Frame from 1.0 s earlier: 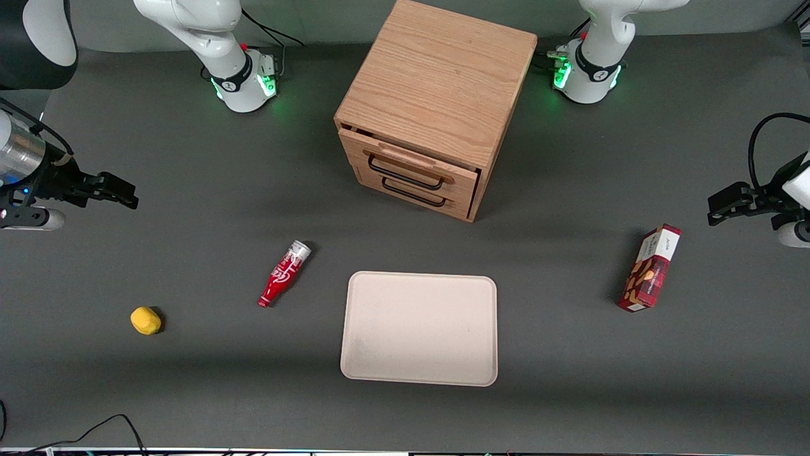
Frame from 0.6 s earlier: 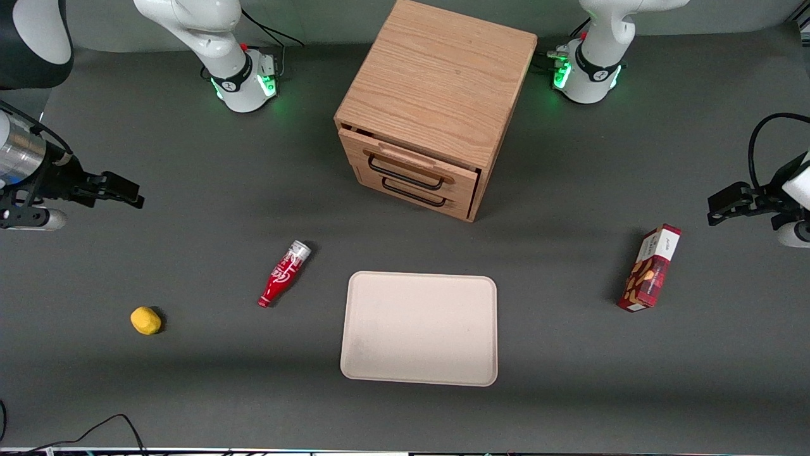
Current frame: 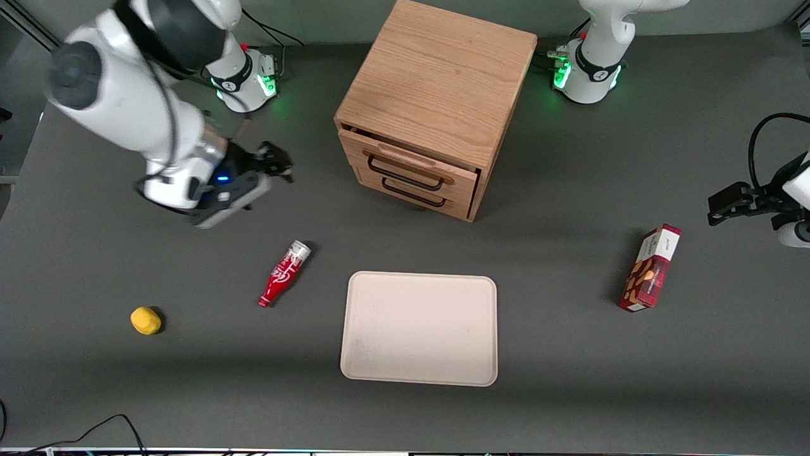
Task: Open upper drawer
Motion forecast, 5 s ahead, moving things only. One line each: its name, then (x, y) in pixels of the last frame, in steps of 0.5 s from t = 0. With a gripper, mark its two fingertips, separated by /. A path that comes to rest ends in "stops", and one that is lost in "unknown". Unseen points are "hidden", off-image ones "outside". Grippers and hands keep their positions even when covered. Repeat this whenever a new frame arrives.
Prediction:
upper wooden drawer: (423, 123) (422, 124) (420, 130) (417, 136) (414, 145) (402, 174) (394, 193) stops
gripper: (256, 205)/(294, 179) (357, 205)/(381, 169) (385, 205)/(404, 169) (386, 220)/(405, 185) (375, 235)/(395, 201) (358, 265)/(382, 232) (341, 286)/(367, 253) (336, 291)/(364, 258) (336, 288)/(363, 255) (338, 277)/(364, 243) (252, 276)/(288, 241)

